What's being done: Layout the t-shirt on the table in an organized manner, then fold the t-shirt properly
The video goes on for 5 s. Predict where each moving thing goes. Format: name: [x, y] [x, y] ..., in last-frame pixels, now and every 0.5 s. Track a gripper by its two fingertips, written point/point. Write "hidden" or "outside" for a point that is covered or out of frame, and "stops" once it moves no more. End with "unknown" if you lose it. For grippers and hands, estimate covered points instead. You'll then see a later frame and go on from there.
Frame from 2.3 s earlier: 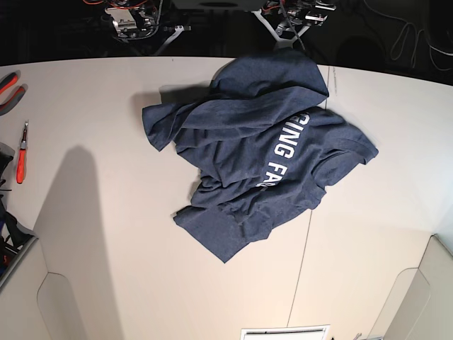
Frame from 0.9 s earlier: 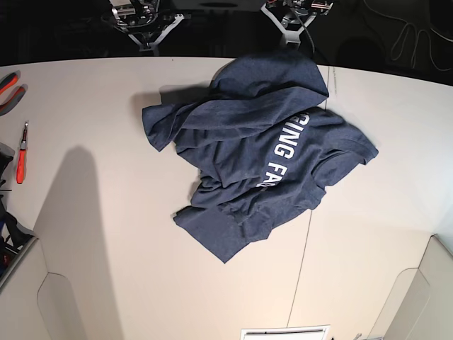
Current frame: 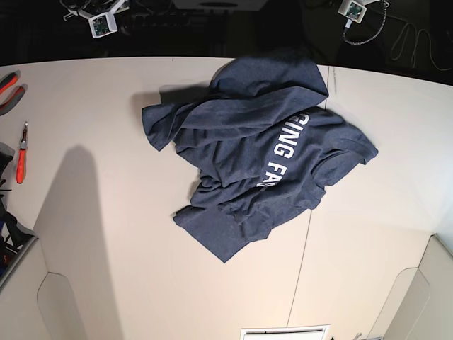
navy t-shirt: [259, 150] [259, 150] [259, 150] [259, 150] [259, 150] [259, 150] [258, 151] [255, 157] [235, 152] [206, 140] [206, 140]
robot's left gripper: [324, 8]/[323, 8] [365, 56]/[365, 55] [449, 128]/[437, 128] outside outside outside outside outside outside/[450, 158] outside/[443, 173] [423, 170]/[412, 169]
robot's right gripper: [127, 27]/[127, 27] [128, 78]/[128, 78] [228, 135]/[209, 150] [325, 133]/[315, 151] [346, 175]/[339, 194] [357, 147]/[357, 164] [328, 149]/[328, 150] [334, 255]/[333, 256] [179, 252]/[177, 253] [78, 220]/[56, 221] [204, 264]/[181, 274]

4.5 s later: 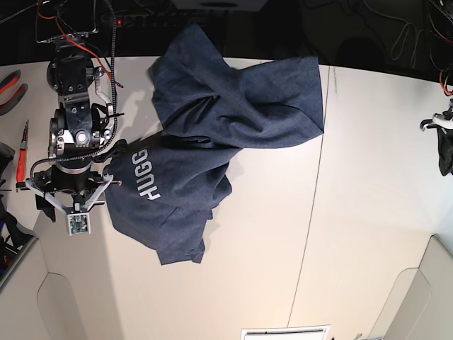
navy t-shirt: [206, 140] [206, 140] [206, 141] [206, 141] [206, 142] [206, 143] [205, 144] [203, 146] [202, 149] [197, 149] [233, 177]
robot's left gripper: outside/[443, 173] [423, 170]/[412, 169] [417, 167]/[405, 165] [416, 168]/[404, 167] [414, 163]/[402, 162] [333, 123]/[317, 108] [284, 127]/[266, 114] [300, 135]/[283, 123] [310, 147]/[291, 131] [280, 139]/[264, 122] [296, 168]/[294, 167]
robot's right gripper: [78, 220]/[56, 221] [204, 264]/[181, 274] [182, 279]/[164, 282] [171, 250]/[157, 251] [164, 296]/[163, 296] [152, 301]/[152, 301] [143, 290]/[142, 290] [134, 293]/[134, 293] [128, 290]/[127, 290] stops

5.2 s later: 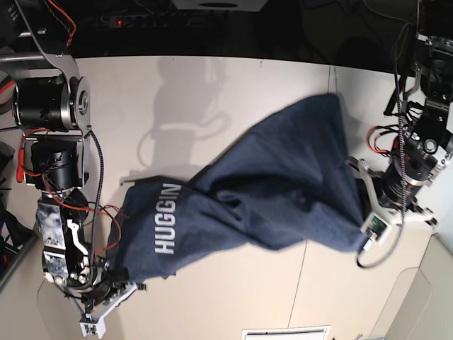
navy t-shirt: [258, 195] [273, 281] [268, 217] [251, 212] [251, 212] [250, 213] [257, 232] [261, 255] [259, 274] [244, 222] [240, 208]
robot's left gripper: [359, 219]/[358, 218] [432, 272]/[431, 271] [430, 170]/[409, 155] [413, 197]/[391, 190] [355, 193]/[337, 188] [340, 187]/[338, 186] [365, 261]/[363, 260] outside outside [386, 185]/[386, 185] [420, 176]/[410, 181]
robot's right gripper: [118, 301]/[117, 301] outside [125, 245]/[125, 245] [95, 241]/[95, 241] [101, 241]/[100, 241] [101, 241]/[100, 241] [98, 259]/[97, 259] outside outside [94, 187]/[94, 188] [86, 187]/[86, 187]

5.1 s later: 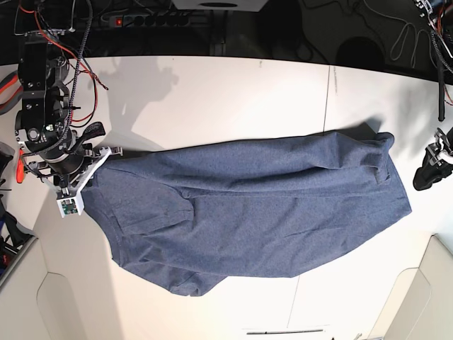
navy t-shirt: [240, 208] [240, 207] [241, 207] [244, 207] [256, 232] [279, 293] [268, 272] [250, 232] [239, 197] [238, 186] [239, 179]
robot's left gripper: [428, 180]/[417, 186] [388, 186]/[371, 184] [385, 197]/[375, 197] [381, 199]/[380, 199] [391, 284]/[390, 284] outside outside [429, 215]/[429, 215] [417, 138]/[417, 138] [433, 124]/[433, 124] [434, 153]/[433, 153]
robot's right gripper: [87, 187]/[86, 187] [87, 190]/[86, 190] [87, 190]/[86, 190] [87, 190]/[86, 190] [88, 242]/[88, 242] outside outside [110, 204]/[109, 204] [100, 131]/[99, 131] [85, 121]/[85, 121] [92, 145]/[91, 145]

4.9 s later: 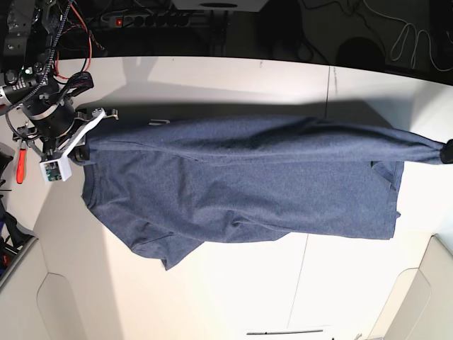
navy t-shirt: [239, 181] [236, 168] stops
robot's left gripper: [448, 159]/[447, 159] [402, 139]/[401, 139] [416, 142]/[415, 143] [433, 163]/[424, 166] [438, 173]/[430, 176] [438, 136]/[425, 137] [437, 134]/[424, 136] [437, 135]/[424, 136] [437, 136]/[424, 138] [437, 137]/[424, 139] [417, 152]/[399, 148]
robot's right gripper: [83, 160]/[83, 160] [91, 139]/[90, 140] [79, 143]/[74, 143] [78, 143]/[74, 143] [65, 182]/[57, 182] [82, 135]/[64, 137] [95, 125]/[78, 128] [97, 140]/[79, 143] [99, 131]/[99, 131] [94, 154]/[94, 154] [94, 154]/[94, 154]

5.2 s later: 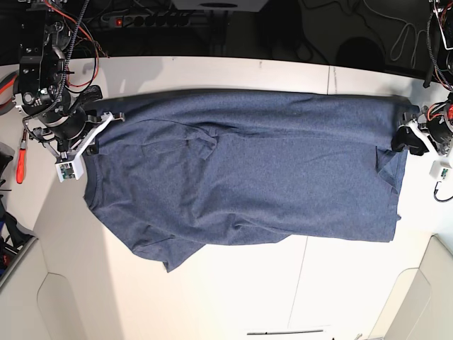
navy t-shirt: [238, 169] [238, 170] [242, 175] [247, 181] [247, 181] [247, 181] [249, 173] [252, 158] [252, 143] stops
robot's left gripper: [413, 152]/[394, 148] [410, 160]/[404, 160] [416, 161]/[415, 161] [427, 179]/[426, 179] [434, 180]/[420, 181] [404, 166]/[404, 166] [371, 142]/[370, 142] [383, 105]/[382, 105] [392, 115]/[392, 115] [412, 151]/[404, 150] [412, 150]/[404, 149]
robot's right gripper: [94, 154]/[94, 154] [94, 154]/[94, 154] [94, 155]/[94, 155] [91, 190]/[91, 190] [99, 180]/[98, 180] [114, 175]/[114, 175] [114, 141]/[114, 141] [108, 102]/[108, 102] [100, 107]/[100, 107] [93, 220]/[81, 222] [118, 226]/[102, 224]

